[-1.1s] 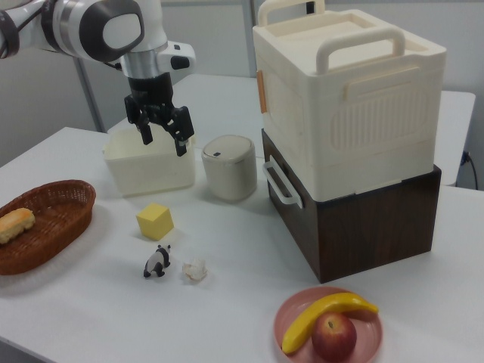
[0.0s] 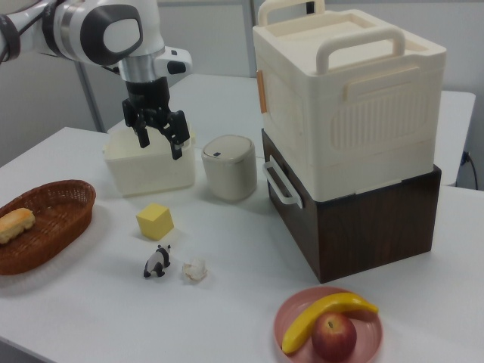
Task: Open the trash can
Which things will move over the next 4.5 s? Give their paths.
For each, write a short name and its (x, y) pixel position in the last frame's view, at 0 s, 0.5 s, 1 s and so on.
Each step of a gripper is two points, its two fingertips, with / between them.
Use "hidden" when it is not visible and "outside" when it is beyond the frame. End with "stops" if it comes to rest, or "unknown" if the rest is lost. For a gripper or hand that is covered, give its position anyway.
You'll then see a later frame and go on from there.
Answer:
gripper: (178, 158)/(148, 148) (175, 167)/(146, 157) (168, 183)/(140, 174) (163, 198)/(136, 191) (163, 209)/(137, 202) (167, 196)/(146, 190) (180, 143)/(177, 142) (210, 143)/(206, 142) (219, 157)/(215, 156) (215, 144)/(211, 143)

